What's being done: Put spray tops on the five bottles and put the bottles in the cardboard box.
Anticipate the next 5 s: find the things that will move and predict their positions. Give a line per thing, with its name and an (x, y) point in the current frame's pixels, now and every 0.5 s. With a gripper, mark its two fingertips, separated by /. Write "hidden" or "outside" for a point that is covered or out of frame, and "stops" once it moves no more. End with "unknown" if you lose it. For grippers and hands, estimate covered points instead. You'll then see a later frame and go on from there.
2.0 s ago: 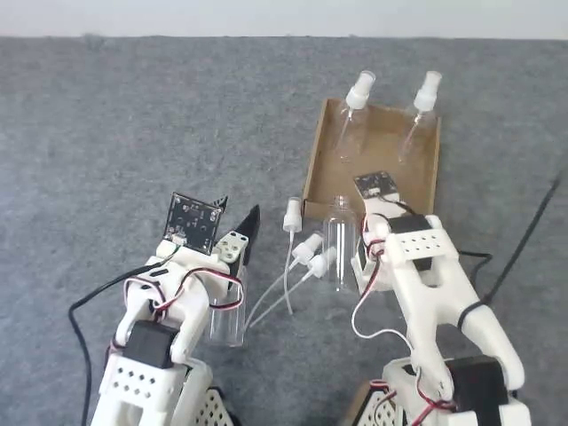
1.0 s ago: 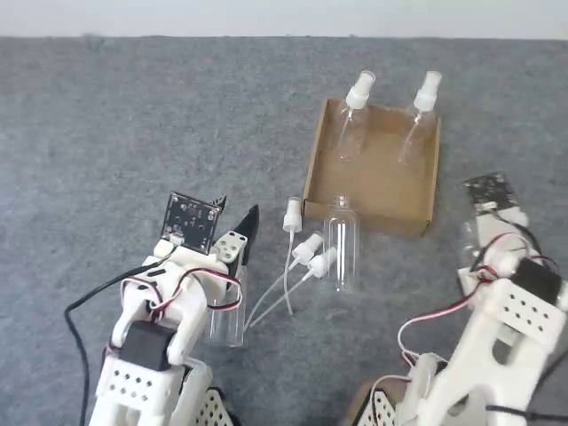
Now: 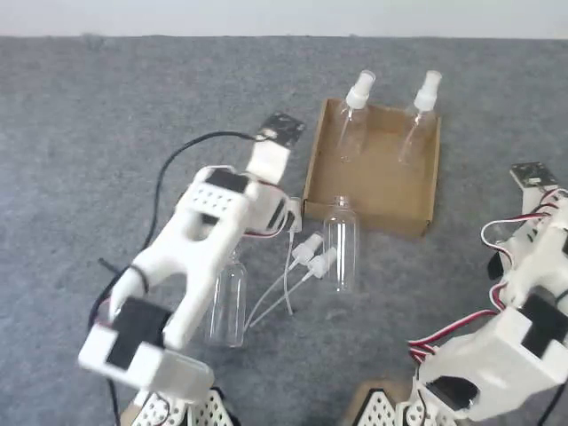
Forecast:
white spray top: (290, 245) (278, 242) (267, 238) (260, 236) (243, 215) (235, 162) (209, 201) (191, 247) (187, 263) stops
clear plastic bottle: (520, 272) (520, 272) (520, 272) (520, 272) (520, 272) (520, 272) (527, 269) (534, 260) (526, 252) (527, 249) (498, 236)
clear plastic bottle: (227, 300) (227, 300) (227, 300) (224, 300) (213, 300) (223, 298) stops
left gripper: (258, 195)/(286, 204) (258, 193)/(284, 200) (257, 190)/(283, 197) (263, 197)/(278, 201) (250, 175)/(266, 179) (238, 116)/(255, 121) (215, 141)/(234, 145) (199, 185)/(218, 189) (193, 205)/(212, 209) (194, 211)/(213, 215) (194, 211)/(213, 215)
right gripper: (493, 268)/(524, 252) (493, 268)/(524, 252) (493, 268)/(524, 252) (493, 268)/(524, 252) (493, 268)/(524, 252) (493, 268)/(524, 251) (501, 260)/(529, 243) (504, 246)/(531, 229) (492, 239)/(517, 221) (491, 238)/(516, 219) (463, 222)/(490, 205)

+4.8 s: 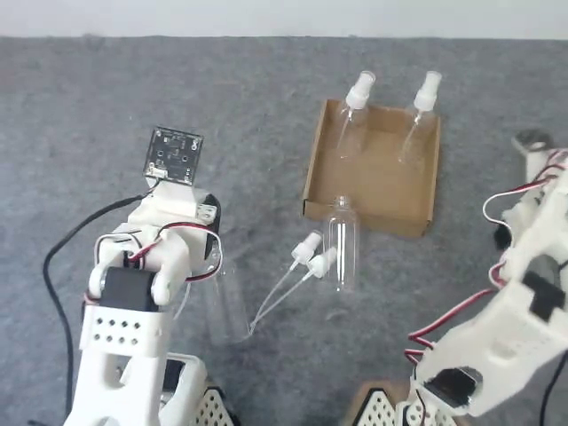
white spray top: (189, 266) (189, 266) (187, 262) (185, 241) (186, 205) (186, 169) (201, 180) (220, 189) (236, 197) (256, 210) (261, 215)
clear plastic bottle: (535, 248) (442, 218) (357, 222) (301, 261) (272, 276) (242, 291) (243, 290) (249, 285) (275, 265) (279, 261) (282, 259)
left gripper: (194, 211)/(213, 215) (194, 211)/(212, 215) (190, 203)/(209, 206) (180, 177)/(199, 178) (165, 145)/(187, 144) (151, 114)/(175, 110) (170, 131)/(195, 128) (198, 141)/(221, 140) (217, 148)/(239, 150) (237, 167)/(261, 171) (239, 170)/(269, 177)
right gripper: (499, 233)/(524, 215) (410, 206)/(439, 190) (326, 212)/(354, 195) (268, 252)/(293, 231) (241, 272)/(268, 248) (214, 292)/(242, 265) (216, 288)/(243, 262) (220, 280)/(249, 255) (236, 258)/(266, 232) (239, 256)/(267, 226) (246, 249)/(273, 216)

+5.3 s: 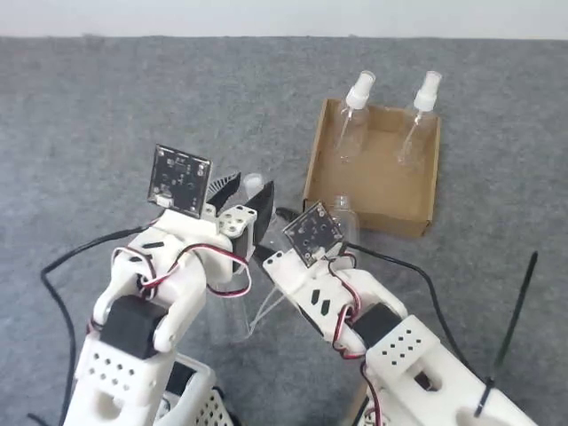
white spray top: (264, 217) (266, 220) (269, 222) (264, 226) (243, 222) (233, 212) stops
clear plastic bottle: (284, 257) (284, 256) (284, 256) (280, 262) (273, 261) (272, 248) stops
clear plastic bottle: (341, 246) (341, 246) (341, 246) (347, 247) (356, 248) stops
white spray top: (288, 270) (288, 270) (288, 270) (288, 271) (296, 276) (308, 280) stops
white spray top: (302, 280) (302, 280) (302, 280) (307, 283) (316, 288) stops
left gripper: (240, 172)/(273, 181) (227, 167)/(258, 174) (214, 162)/(242, 166) (215, 170)/(244, 173) (175, 165)/(205, 165) (129, 160)/(160, 157) (120, 163)/(151, 159) (119, 167)/(150, 162) (145, 174)/(175, 169) (159, 179)/(187, 172) (173, 184)/(200, 174)
right gripper: (249, 245)/(276, 210) (249, 239)/(276, 211) (249, 233)/(277, 211) (252, 229)/(273, 215) (255, 228)/(266, 222) (255, 235)/(270, 224) (248, 242)/(269, 224) (243, 247)/(269, 223) (248, 244)/(271, 223) stops

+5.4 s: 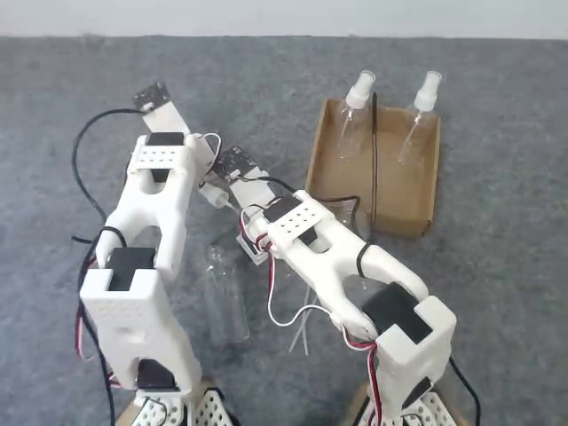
white spray top: (233, 212) (233, 211) (233, 209) (232, 211) (229, 214) (227, 217) (225, 220) (224, 222) (243, 216) (196, 224) (190, 238)
clear plastic bottle: (272, 247) (273, 246) (274, 245) (326, 247) (411, 251) (497, 254) (527, 265) (521, 280) (521, 280) (517, 274) (524, 266)
clear plastic bottle: (225, 297) (225, 297) (225, 297) (225, 297) (225, 297) (225, 297) (225, 297) (225, 297) (211, 304) (216, 302) (216, 302)
left gripper: (185, 188)/(210, 177) (144, 172)/(171, 159) (104, 156)/(133, 141) (108, 156)/(138, 143) (142, 166)/(173, 157) (176, 176)/(207, 171) (196, 184)/(222, 180) (205, 190)/(223, 185) (238, 174)/(256, 176) (205, 160)/(225, 162) (196, 184)/(217, 186)
right gripper: (248, 244)/(271, 223) (248, 243)/(271, 222) (249, 243)/(272, 221) (301, 246)/(326, 226) (386, 252)/(414, 233) (471, 258)/(503, 241) (501, 264)/(534, 248) (493, 270)/(525, 256) (493, 270)/(525, 256) (492, 264)/(523, 251) (495, 236)/(527, 223)

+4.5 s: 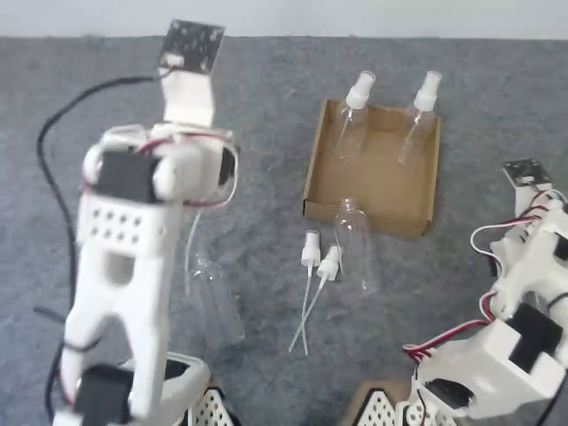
white spray top: (196, 224) (190, 238) (192, 251) (192, 251) (188, 248) (177, 216) (167, 184) (163, 161) (190, 175) (217, 190) (234, 207)
clear plastic bottle: (517, 274) (524, 266) (534, 259) (539, 252) (424, 195) (360, 225) (295, 254) (244, 276) (248, 264) (252, 253) (254, 252)
left gripper: (205, 160)/(225, 162) (196, 184)/(217, 186) (196, 199)/(217, 201) (196, 199)/(217, 201) (192, 193)/(212, 195) (163, 159)/(186, 156) (134, 125)/(161, 117) (118, 103)/(147, 92) (155, 127)/(184, 119) (193, 150)/(220, 146) (203, 164)/(230, 162)
right gripper: (492, 264)/(523, 251) (495, 236)/(527, 223) (496, 248)/(524, 229) (500, 241)/(527, 223) (398, 183)/(430, 172) (330, 214)/(360, 194) (262, 244)/(289, 217) (209, 267)/(234, 232) (213, 258)/(240, 222) (218, 249)/(246, 212) (222, 245)/(248, 210)

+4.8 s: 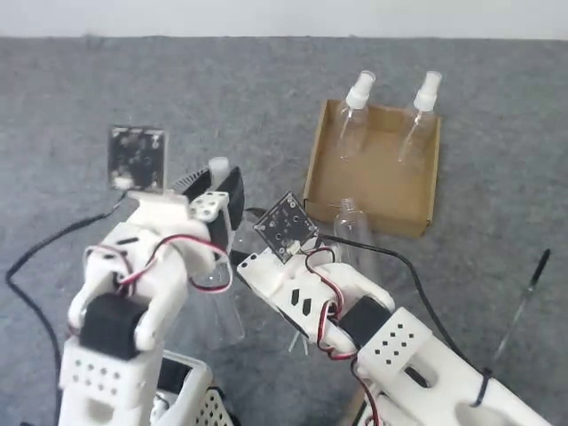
white spray top: (231, 204) (238, 210) (243, 219) (246, 225) (260, 201) (258, 154) (242, 127) (243, 148) (335, 132) (365, 115) (360, 113)
clear plastic bottle: (254, 252) (254, 251) (254, 253) (254, 254) (267, 234) (268, 193) (256, 170) (258, 191) (343, 172) (364, 148) (357, 146)
left gripper: (210, 169)/(237, 166) (192, 157)/(219, 156) (198, 157)/(225, 158) (208, 162)/(228, 165) (163, 156)/(193, 155) (171, 174)/(216, 177) (211, 195)/(266, 213) (217, 194)/(279, 223) (216, 196)/(280, 215) (192, 189)/(211, 193) (184, 187)/(191, 188)
right gripper: (222, 247)/(248, 209) (223, 242)/(249, 211) (223, 246)/(251, 214) (224, 249)/(252, 217) (238, 222)/(268, 194) (239, 176)/(272, 153) (226, 155)/(260, 133) (223, 171)/(259, 149) (302, 145)/(342, 129) (334, 122)/(371, 113) (336, 125)/(370, 118)

